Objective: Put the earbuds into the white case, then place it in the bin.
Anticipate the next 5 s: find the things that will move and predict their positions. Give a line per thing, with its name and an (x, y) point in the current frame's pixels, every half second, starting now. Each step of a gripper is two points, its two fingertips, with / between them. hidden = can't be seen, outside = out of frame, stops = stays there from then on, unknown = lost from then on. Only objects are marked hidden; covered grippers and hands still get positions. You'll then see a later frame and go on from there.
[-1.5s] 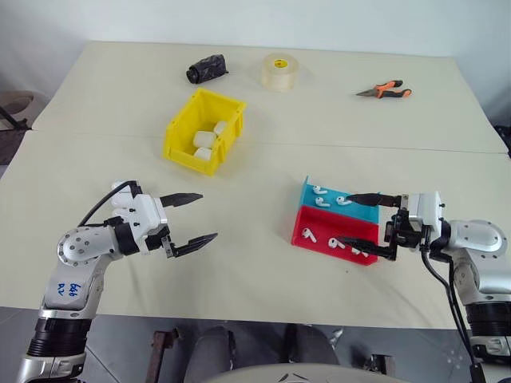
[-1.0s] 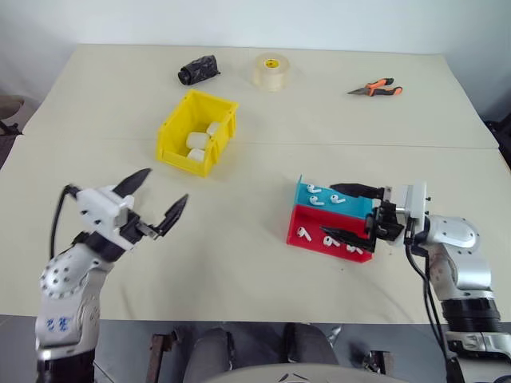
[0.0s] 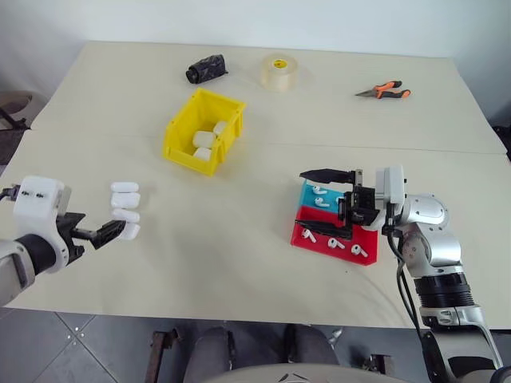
white earbud charging case: (125, 223) (122, 224) (118, 225) (115, 223) (113, 223) (109, 225) (107, 225) (109, 226) (114, 228) (167, 224) (251, 218)
white earbud: (359, 251) (357, 250) (355, 249) (354, 249) (352, 248) (350, 247) (349, 247) (348, 246) (346, 246) (348, 246) (353, 248)
white earbud: (343, 201) (341, 200) (339, 200) (337, 199) (335, 199) (332, 198) (331, 198) (330, 198) (328, 197) (331, 198) (337, 199)
red and blue tray: (336, 223) (334, 222) (333, 221) (331, 221) (329, 220) (327, 220) (326, 220) (325, 219) (323, 218) (325, 219) (331, 220)
left gripper: (85, 215)/(126, 222) (90, 219)/(128, 228) (95, 223)/(129, 235) (96, 230)/(126, 243) (93, 245)/(127, 257) (93, 219)/(123, 239) (98, 219)/(126, 241) (102, 220)/(128, 240) (106, 222)/(132, 239) (158, 215)/(183, 237) (244, 202)/(267, 237)
right gripper: (299, 175)/(295, 221) (298, 175)/(294, 222) (298, 175)/(293, 222) (298, 176)/(292, 223) (298, 176)/(292, 223) (297, 176)/(291, 223) (298, 176)/(291, 221) (300, 176)/(291, 222) (300, 174)/(291, 220) (320, 180)/(309, 223) (369, 194)/(350, 234)

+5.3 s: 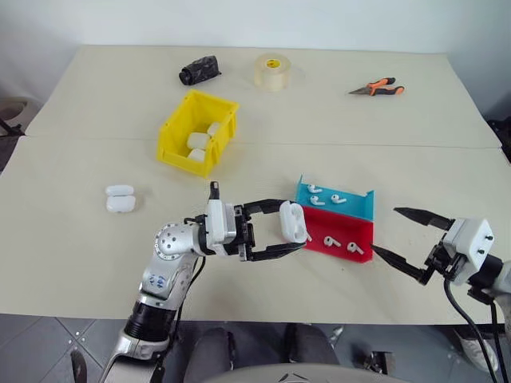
white earbud charging case: (293, 222) (291, 233) (290, 237) (289, 237) (289, 237) (290, 236) (291, 234) (291, 234) (291, 234) (284, 234) (282, 231)
white earbud: (354, 248) (357, 249) (359, 249) (360, 250) (361, 251) (363, 249) (365, 248) (367, 248) (364, 248) (328, 221) (311, 212)
left gripper: (289, 202)/(306, 243) (290, 213)/(301, 254) (290, 217)/(299, 257) (289, 217)/(299, 257) (289, 217)/(299, 257) (290, 215)/(300, 257) (291, 214)/(301, 256) (291, 214)/(302, 255) (291, 214)/(301, 255) (284, 213)/(295, 255) (281, 211)/(293, 253)
right gripper: (394, 209)/(370, 245) (374, 219)/(358, 255) (363, 228)/(350, 264) (358, 235)/(349, 263) (358, 238)/(351, 259) (359, 239)/(355, 256) (361, 239)/(359, 253) (363, 241)/(362, 253) (360, 241)/(359, 253) (325, 214)/(321, 225) (309, 204)/(304, 216)

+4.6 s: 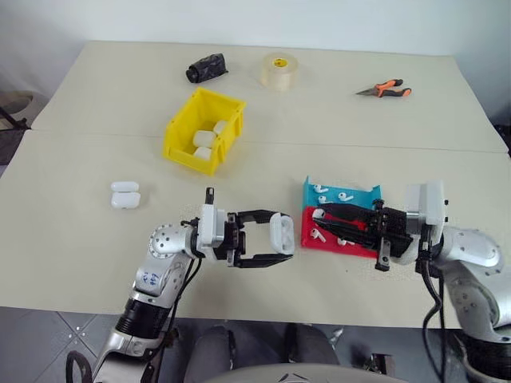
white earbud charging case: (282, 234) (282, 230) (282, 226) (283, 223) (283, 222) (273, 220) (278, 221) (283, 219) (283, 215) stops
white earbud: (319, 214) (309, 212) (299, 209) (291, 207) (290, 213) (277, 211) (281, 212) (285, 210) (285, 207) stops
white earbud: (345, 197) (344, 197) (343, 197) (343, 196) (343, 196) (341, 196) (341, 195) (335, 194) (332, 193) stops
red and blue tray: (343, 219) (342, 219) (341, 219) (341, 219) (341, 219) (340, 218) (340, 218) (334, 216) stops
left gripper: (282, 213)/(293, 255) (281, 210)/(293, 252) (281, 207)/(294, 249) (280, 205)/(295, 247) (282, 204)/(295, 246) (269, 202)/(285, 241) (274, 203)/(290, 241) (278, 202)/(295, 238) (277, 199)/(296, 234) stops
right gripper: (317, 207)/(312, 219) (307, 203)/(302, 215) (298, 200)/(292, 212) (291, 198)/(283, 211) (309, 174)/(289, 222) (392, 201)/(370, 236) (369, 168)/(355, 200) (342, 167)/(342, 198) (329, 174)/(336, 204) (324, 182)/(330, 202) (324, 187)/(328, 199)

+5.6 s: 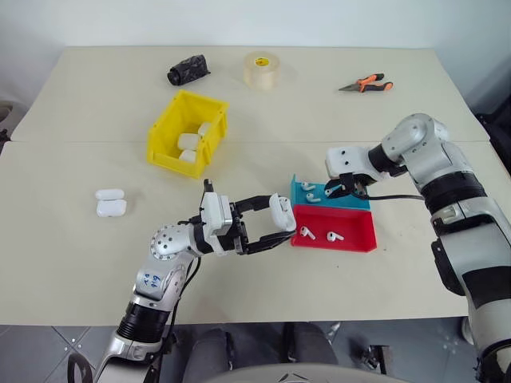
white earbud charging case: (282, 213) (277, 201) (284, 187) (285, 184) (272, 191) (271, 215) (252, 216) (192, 182) (184, 143) (193, 133) (200, 139)
white earbud: (285, 204) (281, 193) (287, 177) (290, 174) (277, 184) hidden hidden hidden hidden hidden hidden
white earbud: (331, 191) (322, 182) (294, 183) (296, 183) (280, 196) hidden hidden hidden hidden hidden hidden
left gripper: (276, 196)/(295, 231) (272, 186)/(291, 219) (279, 174)/(300, 207) (281, 172)/(302, 204) (268, 178)/(285, 209) (271, 199)/(280, 231) (249, 201)/(261, 231) (183, 175)/(207, 190) (172, 139)/(199, 149) (177, 156)/(199, 175) (176, 203)/(191, 239)
right gripper: (324, 189)/(327, 198) (318, 176)/(317, 188) (292, 176)/(289, 188) (294, 176)/(290, 188) (301, 182)/(296, 199) (257, 212)/(256, 216) (302, 205)/(300, 212) (339, 169)/(320, 199) (330, 173)/(310, 211) (322, 186)/(308, 226) (325, 193)/(318, 236)

